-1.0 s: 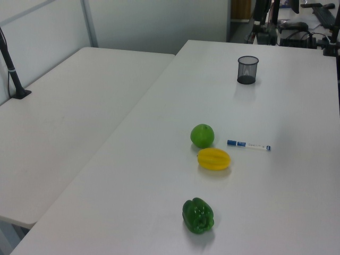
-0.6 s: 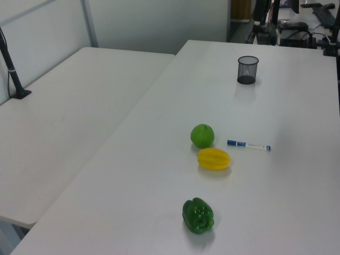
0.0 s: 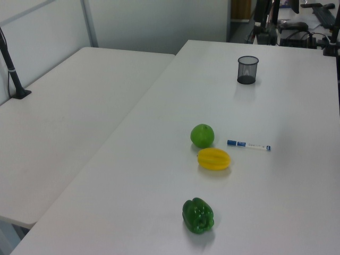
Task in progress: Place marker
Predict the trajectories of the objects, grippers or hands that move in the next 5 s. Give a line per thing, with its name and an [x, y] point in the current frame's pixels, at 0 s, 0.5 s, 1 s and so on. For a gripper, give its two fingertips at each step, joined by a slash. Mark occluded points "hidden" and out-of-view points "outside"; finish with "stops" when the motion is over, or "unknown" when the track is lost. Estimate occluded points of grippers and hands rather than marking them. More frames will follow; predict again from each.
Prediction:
blue and white marker: [249, 145] [249, 145] [249, 145] [249, 145] [249, 145] [249, 145] [249, 145] [247, 138] [251, 95] [260, 47] [264, 20]
black two-finger gripper: [258, 25]/[263, 25] [270, 53]/[271, 47] [265, 87]/[265, 77] [252, 123]/[253, 111] [246, 141]/[247, 129] [246, 147]/[247, 139] [247, 146]/[247, 142] [245, 139]/[245, 136] [249, 96]/[249, 93] [258, 47]/[259, 45] [262, 19]/[262, 18]

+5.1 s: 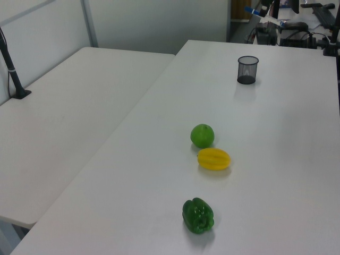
blue and white marker: [265, 17] [258, 11] [252, 17] [248, 27] [247, 38] [245, 47] [245, 55] [246, 63] stops
black two-finger gripper: [262, 16]/[263, 14] [254, 8]/[255, 7] [249, 15]/[250, 14] [246, 25]/[247, 24] [244, 36]/[245, 34] [242, 45]/[244, 43] [240, 49]/[243, 47] [239, 51]/[243, 47] [238, 50]/[242, 46] [242, 41]/[246, 38] [247, 32]/[256, 30]

